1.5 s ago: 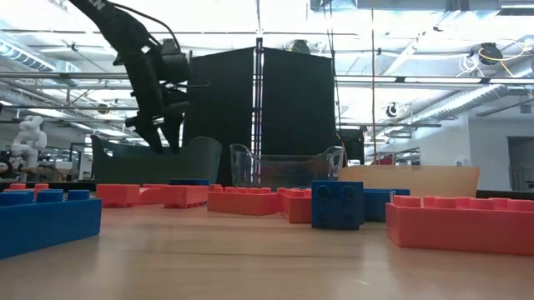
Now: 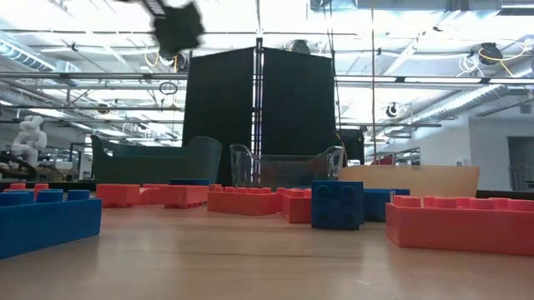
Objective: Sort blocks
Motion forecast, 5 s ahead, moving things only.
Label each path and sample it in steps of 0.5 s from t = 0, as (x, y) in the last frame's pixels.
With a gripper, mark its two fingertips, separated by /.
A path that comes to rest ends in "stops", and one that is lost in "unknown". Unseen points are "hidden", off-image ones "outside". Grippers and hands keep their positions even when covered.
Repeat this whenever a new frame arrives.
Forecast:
large blue brick: (43, 223) (43, 223) (43, 223) (43, 223) (43, 223) (43, 223) (43, 223) (41, 223) (32, 222) (132, 149) (219, 98)
robot's left gripper: (195, 43)/outside (132, 98)/(4, 75) (110, 126)/(156, 58) (57, 147)/(84, 87) (124, 65)/outside (85, 203)/outside (101, 190)/outside (77, 222)/outside (32, 267)/outside (135, 199)/(85, 214) (268, 27)/(261, 24)

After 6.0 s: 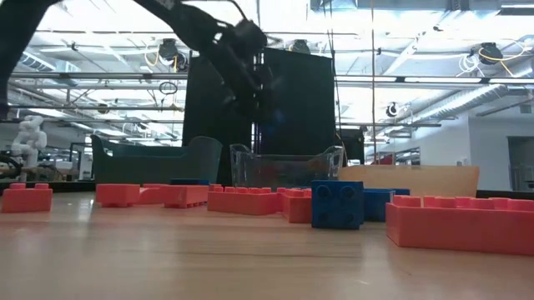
large blue brick: (269, 116) (270, 141) (270, 166) (271, 186) stops
long blue brick: (189, 187) (189, 187) (189, 187) (190, 187) (190, 187) (191, 187) (209, 160) (254, 91) (258, 105) (255, 142) (256, 169)
robot's left gripper: (267, 128)/(275, 127) (260, 145)/(274, 143) (279, 65)/(279, 50) (217, 112)/(198, 101) (204, 157)/(178, 156) (204, 178)/(177, 180) (192, 203)/(180, 204) (247, 107)/(246, 107) (255, 103)/(259, 102) (254, 149)/(257, 149) (254, 141)/(264, 142)

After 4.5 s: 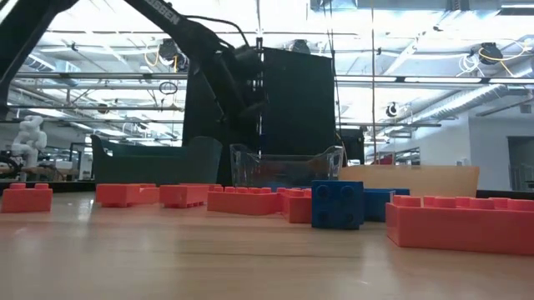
long blue brick: (255, 142) (256, 169) (257, 185) stops
robot's left gripper: (254, 149)/(257, 149) (254, 141)/(264, 142) (315, 75)/(313, 66) (344, 132)/(333, 132) (369, 168)/(352, 177) (349, 184)/(340, 189) (344, 136)/(346, 134) (338, 144)/(338, 140) (323, 176)/(324, 177) (329, 195)/(330, 198) (334, 176)/(335, 177)

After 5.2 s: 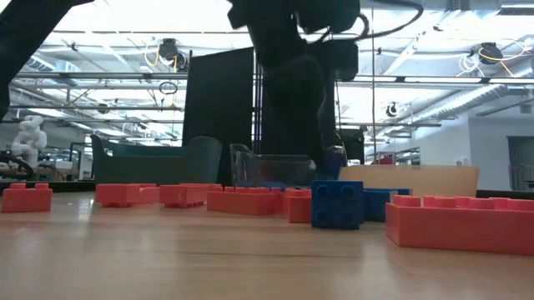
small blue brick: (331, 164) (325, 113) (272, 123) (280, 148) (306, 182) stops
dark blue brick: hidden hidden hidden hidden hidden hidden hidden hidden hidden (338, 77) (284, 84)
robot's left gripper: (319, 161)/(319, 161) (318, 108)/(320, 107) (271, 127)/(274, 126) (270, 139)/(275, 137) (294, 128)/(298, 117) (344, 104)/(348, 97) (343, 139)/(360, 135) (339, 191)/(359, 194) (342, 197)/(348, 198) (336, 85)/(342, 81) (288, 89)/(292, 87)

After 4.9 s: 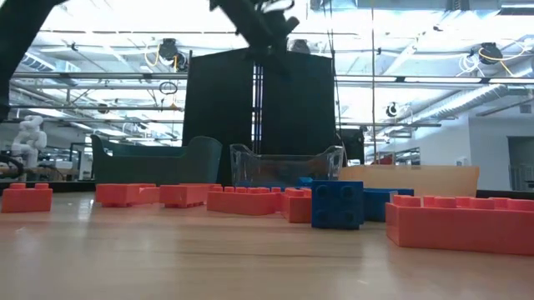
dark blue brick: (282, 73) (290, 128) (285, 146) (282, 165) (279, 183) stops
long blue brick: (367, 196) (367, 196) (367, 196) (367, 196) (367, 196) (367, 196) (367, 196) (366, 195) (365, 193) (365, 193) (355, 105)
robot's left gripper: (289, 77)/(293, 75) (288, 133)/(293, 131) (286, 149)/(291, 147) (286, 144)/(298, 138) (290, 84)/(301, 71) (312, 64)/(305, 50) (379, 141)/(377, 140) (379, 183)/(377, 188) (372, 210)/(369, 216) (366, 214)/(367, 216) (363, 115)/(366, 114)

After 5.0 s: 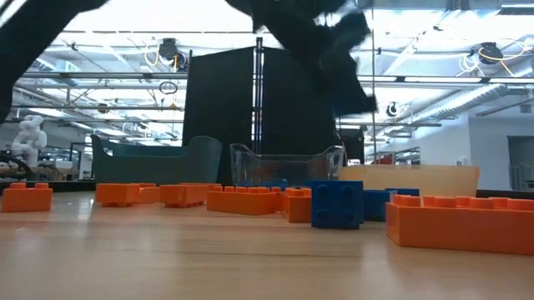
long blue brick: (355, 105) (291, 112) (283, 156) (295, 184) stops
blue brick: (401, 198) (401, 198) (401, 198) (401, 198) (401, 198) (401, 198) (401, 198) (401, 198) (396, 164) (361, 121) (295, 145)
robot's left gripper: (363, 115)/(366, 114) (300, 123)/(305, 121) (289, 152)/(298, 150) (322, 106)/(335, 92) (382, 118)/(406, 111) (401, 164)/(432, 162) (399, 197)/(431, 203) (383, 218)/(415, 226) (397, 218)/(411, 219) (363, 64)/(373, 61) (288, 137)/(296, 135)

